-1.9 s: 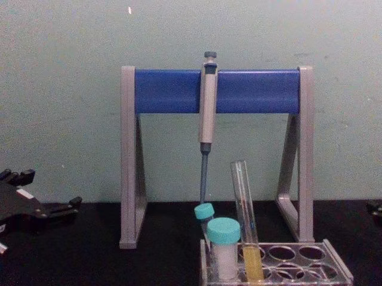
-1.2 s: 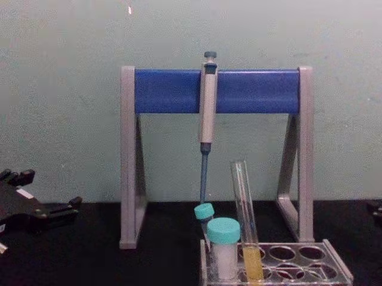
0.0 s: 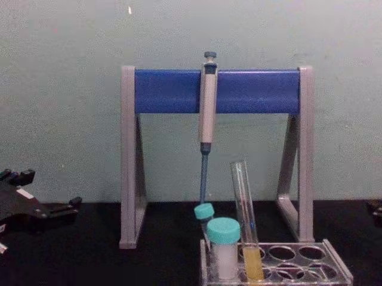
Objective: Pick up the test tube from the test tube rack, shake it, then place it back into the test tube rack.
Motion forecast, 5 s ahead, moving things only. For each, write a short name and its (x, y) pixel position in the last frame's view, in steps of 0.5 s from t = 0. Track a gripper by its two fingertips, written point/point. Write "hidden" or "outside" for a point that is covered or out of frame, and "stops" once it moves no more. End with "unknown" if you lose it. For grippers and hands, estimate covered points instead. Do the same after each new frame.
robot's right gripper: (371, 205)/outside (372, 205)/outside (362, 209)/outside (324, 215)/(365, 192) (278, 220)/(312, 195) (243, 211)/(275, 188) (227, 208)/(257, 185) (222, 214)/(252, 191) (222, 217)/(252, 193) (225, 213)/(248, 195) (234, 206)/(242, 200)

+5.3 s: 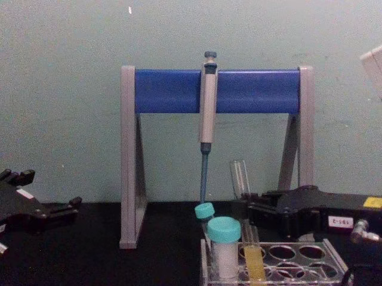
glass test tube with yellow liquid: (249, 234) (251, 229) (257, 224) (264, 203) (274, 161) (278, 139) (285, 128) (304, 140) (287, 159) (288, 146) (289, 150)
robot's right gripper: (235, 206)/(242, 200) (236, 203)/(243, 197) (247, 196)/(254, 191) (256, 178)/(264, 173) (267, 127)/(275, 124) (275, 97)/(283, 95) (275, 94)/(283, 91) (307, 109)/(315, 106) (277, 125)/(285, 122) (279, 110)/(287, 107) (297, 112)/(305, 110)

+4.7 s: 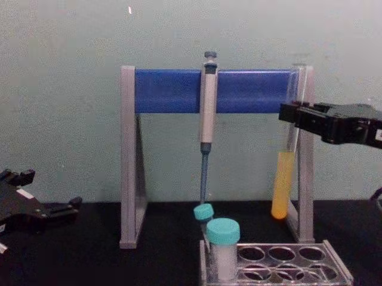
glass test tube with yellow liquid: (289, 141) (289, 156) (290, 171) (289, 155) (290, 142) (296, 146) (293, 161) (281, 156) (282, 144) (288, 142) (285, 144)
robot's right gripper: (283, 109)/(292, 107) (308, 116)/(316, 113) (286, 135)/(293, 131) (268, 115)/(276, 112) (284, 110)/(292, 107) (296, 111)/(304, 108) (304, 129)/(311, 125) (265, 122)/(272, 118) (280, 110)/(288, 108) stops

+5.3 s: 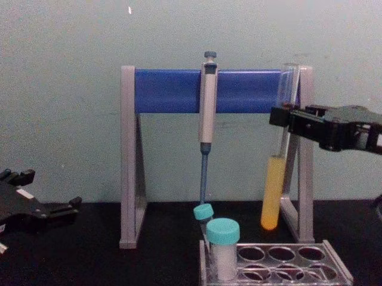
glass test tube with yellow liquid: (280, 147) (271, 167) (264, 186) (262, 196) (261, 209) (259, 220) (259, 229) (260, 234) (261, 236) (256, 236) (249, 236)
robot's right gripper: (274, 112)/(282, 109) (261, 136)/(268, 132) (257, 150)/(264, 145) (254, 161)/(261, 156) (252, 176)/(259, 170) (250, 189)/(257, 183) (250, 199)/(257, 194) (251, 206)/(258, 201) (252, 208)/(259, 202) (248, 210)/(259, 201) (240, 216)/(265, 196)

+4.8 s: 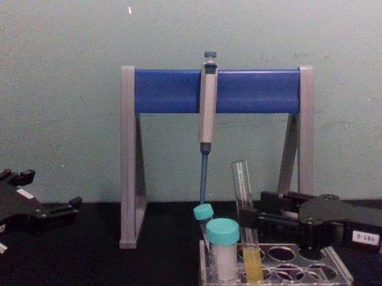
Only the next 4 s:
robot's right gripper: (243, 213)/(262, 198) (239, 218)/(268, 194) (239, 195)/(268, 173) (287, 111)/(326, 98) (340, 153)/outside (348, 219)/outside (344, 242)/outside stops

